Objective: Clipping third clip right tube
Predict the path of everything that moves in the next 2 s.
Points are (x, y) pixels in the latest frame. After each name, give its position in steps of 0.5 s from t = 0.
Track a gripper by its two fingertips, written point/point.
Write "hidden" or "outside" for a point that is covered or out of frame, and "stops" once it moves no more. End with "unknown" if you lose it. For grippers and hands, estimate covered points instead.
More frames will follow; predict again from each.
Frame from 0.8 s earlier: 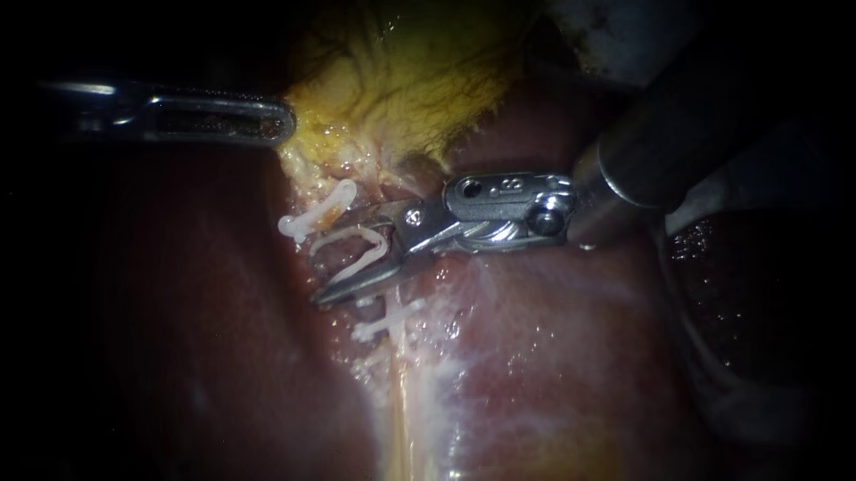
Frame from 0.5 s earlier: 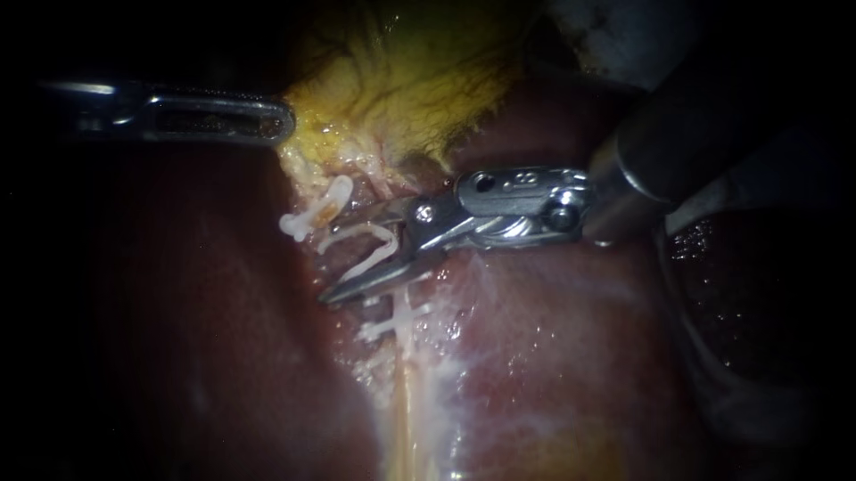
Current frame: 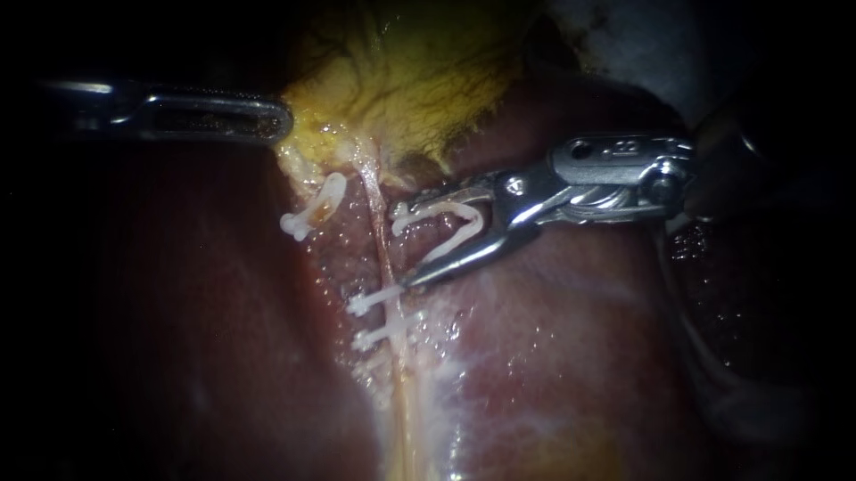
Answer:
white surgical clip: (439, 228) (436, 214) (402, 225) (373, 232) (363, 221)
right gripper: (396, 216)/(401, 283) (397, 200)/(401, 258) (359, 217)/(365, 266) (325, 230)/(333, 269) (313, 230)/(319, 249)

